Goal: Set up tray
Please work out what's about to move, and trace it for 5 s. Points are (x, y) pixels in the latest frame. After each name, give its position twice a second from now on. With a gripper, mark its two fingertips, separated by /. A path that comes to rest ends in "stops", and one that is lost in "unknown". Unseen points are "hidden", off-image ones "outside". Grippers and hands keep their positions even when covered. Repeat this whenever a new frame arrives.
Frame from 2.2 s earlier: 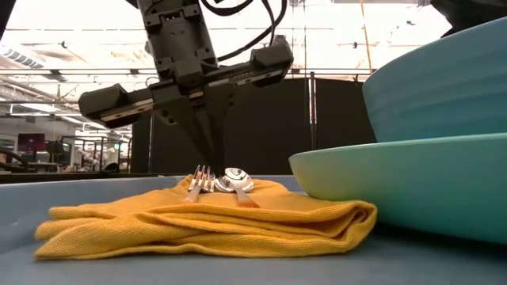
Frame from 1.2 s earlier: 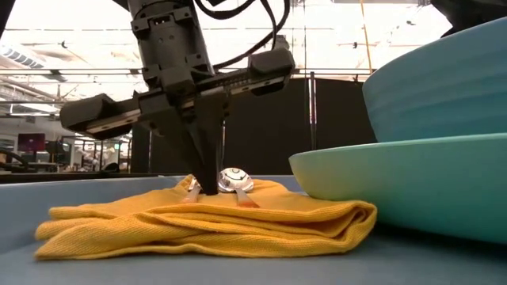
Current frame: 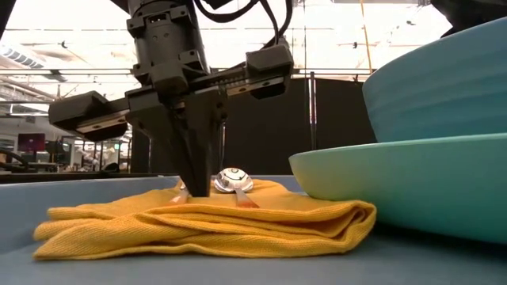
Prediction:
robot's left gripper: (201, 201)/(204, 200) (192, 202)/(196, 201) (203, 199)/(207, 198) (217, 191)/(218, 191) (245, 176)/(245, 175) (261, 167)/(262, 167) (262, 182)/(263, 182) (257, 188)/(258, 188) (251, 191)/(251, 190) (246, 192)/(247, 192) (242, 193)/(243, 192)

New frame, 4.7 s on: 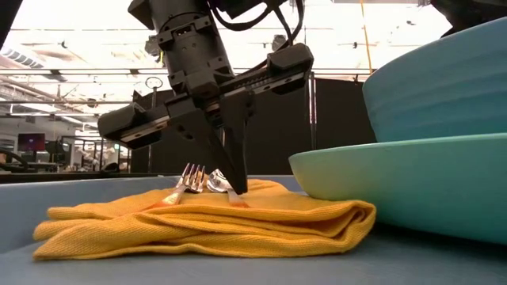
robot's left gripper: (243, 193)/(244, 192) (243, 192)/(245, 192) (241, 170)/(246, 167) (150, 132)/(156, 129) (70, 130)/(81, 127) (22, 117)/(78, 100) outside/(55, 130) outside/(44, 157) outside/(26, 183) outside/(0, 186) outside

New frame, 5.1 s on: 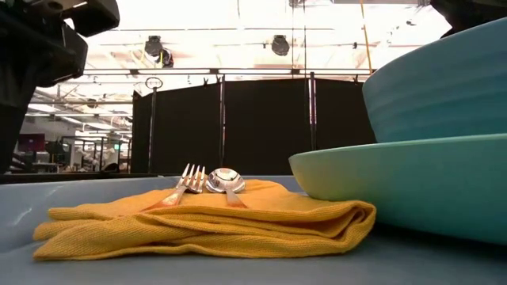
knife with yellow handle: hidden hidden hidden hidden hidden hidden hidden (48, 158) (70, 125) (118, 116) (147, 112)
robot's left gripper: outside outside outside outside outside outside (10, 209)/(26, 204) (39, 177)/(56, 172) (109, 142)/(123, 138) (151, 141)/(161, 138) (170, 137)/(179, 134)

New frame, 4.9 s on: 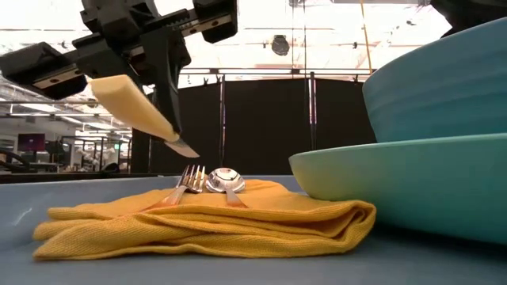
knife with yellow handle: (141, 113) (171, 109) (193, 106) (238, 116) (265, 135) (272, 130) (295, 165) (291, 186) (288, 199) stops
robot's left gripper: (166, 138)/(175, 134) (190, 133)/(199, 129) (205, 136)/(214, 132) (238, 140)/(247, 137) (250, 155)/(262, 151) (258, 155)/(270, 150) (269, 179)/(283, 174) (264, 181)/(280, 175) (257, 184)/(289, 172) (238, 160)/(273, 147) (247, 75)/(249, 74)

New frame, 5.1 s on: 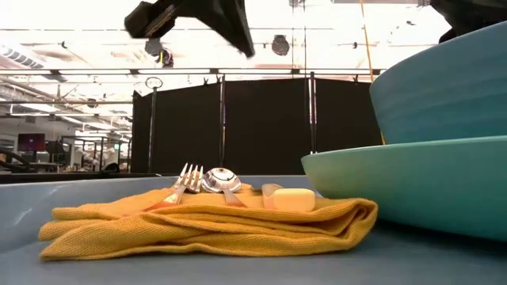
robot's left gripper: (253, 60)/(254, 60) outside outside outside (125, 6)/(121, 1) (118, 48)/(115, 45) (110, 88)/(107, 86) stops

